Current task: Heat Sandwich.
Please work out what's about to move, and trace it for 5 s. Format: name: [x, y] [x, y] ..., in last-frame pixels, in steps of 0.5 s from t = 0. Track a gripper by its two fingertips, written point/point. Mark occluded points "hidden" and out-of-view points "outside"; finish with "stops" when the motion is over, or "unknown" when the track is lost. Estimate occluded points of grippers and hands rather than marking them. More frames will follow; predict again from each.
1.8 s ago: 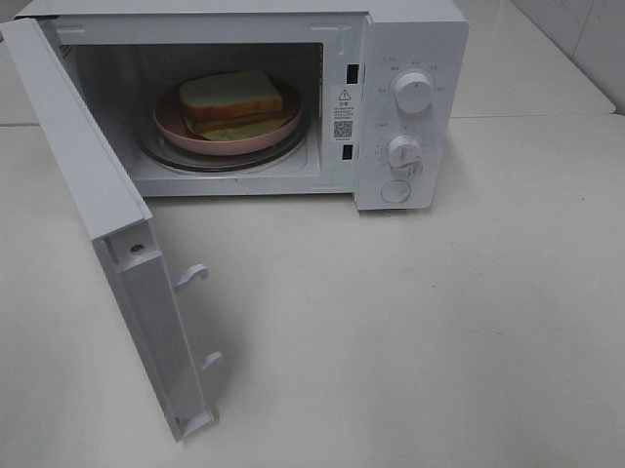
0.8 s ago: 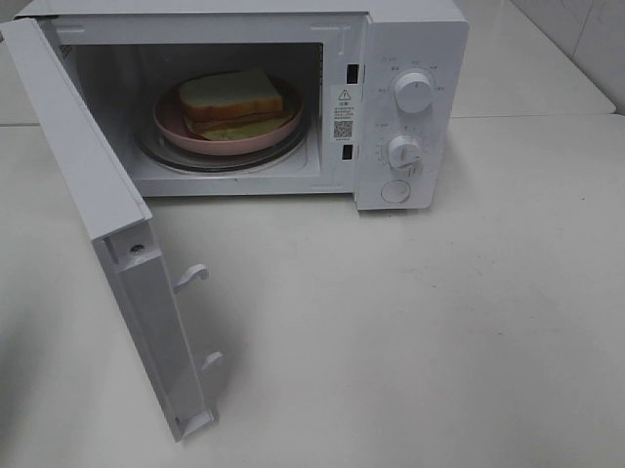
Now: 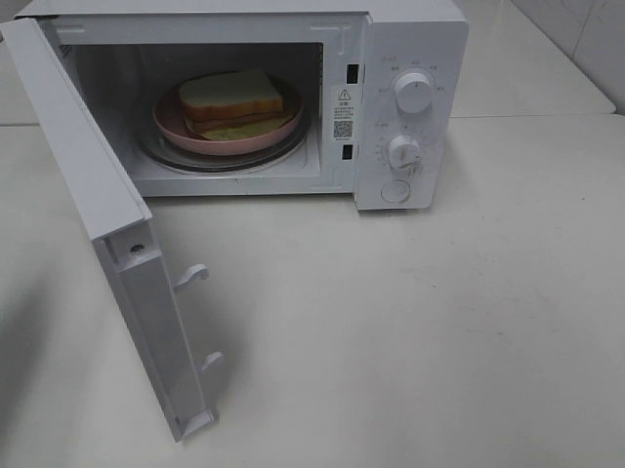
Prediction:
white microwave door: [102, 213] [102, 213] [125, 202] [173, 173] [195, 146] [199, 129] [201, 122] stops
left gripper: outside [12, 141]/[12, 193] [46, 134]/[48, 187] [120, 115]/[127, 168] [194, 94]/[211, 143] [255, 80]/[287, 119] [304, 77]/[340, 114] [329, 74]/[368, 111] [329, 77]/[368, 110] [317, 87]/[358, 115] [278, 123]/[335, 149]

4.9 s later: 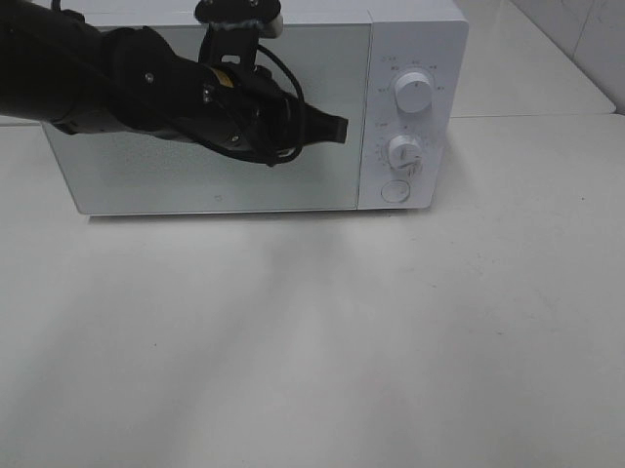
left gripper: [291, 105]/[343, 130] [225, 195]/[302, 228] [124, 248]/[219, 285] [6, 231]/[109, 252] outside outside outside outside outside outside outside

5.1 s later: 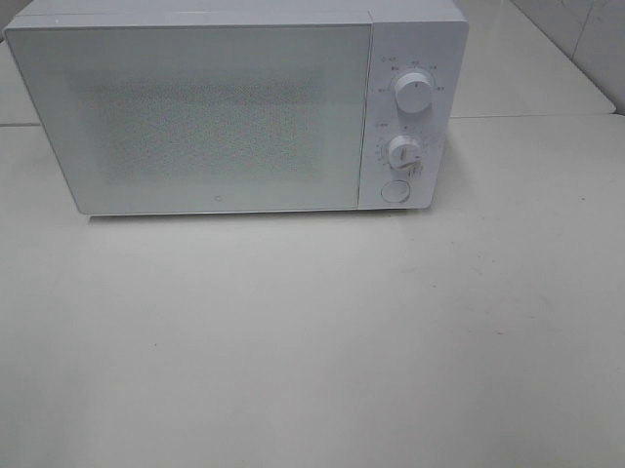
right gripper: outside outside outside outside outside outside [478, 162]/[499, 135] [431, 158]/[489, 158] [408, 156]/[472, 157] [387, 153]/[455, 154] [369, 151]/[439, 151]

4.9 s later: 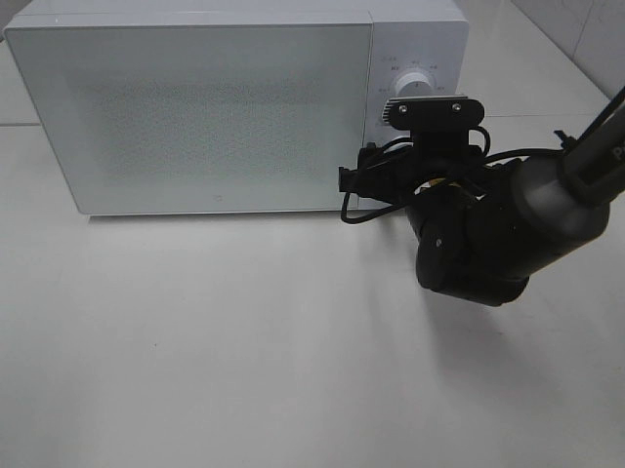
right gripper: [368, 151]/[439, 151] [372, 153]/[435, 153] [384, 153]/[424, 153] [389, 153]/[420, 153] [389, 152]/[420, 154] [390, 147]/[418, 159] [395, 141]/[414, 164] [401, 138]/[407, 167] [403, 137]/[404, 169] [403, 136]/[404, 169] [402, 132]/[401, 182]

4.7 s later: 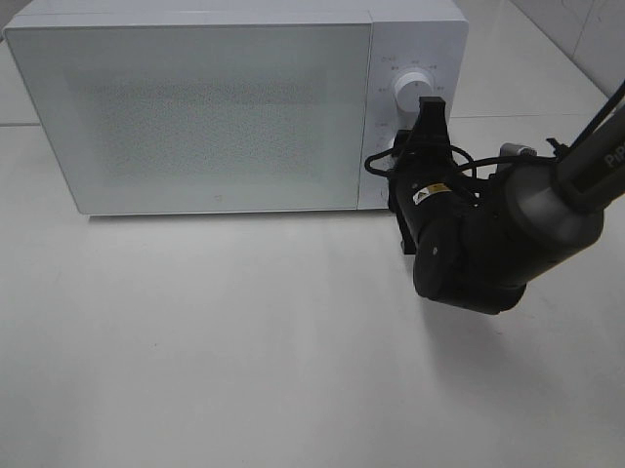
right gripper: [403, 136]/[404, 170] [402, 130]/[399, 190] [400, 124]/[393, 211] [398, 122]/[391, 213] [410, 134]/[411, 232] [397, 162]/[423, 238] [372, 207]/[409, 213] outside outside outside outside

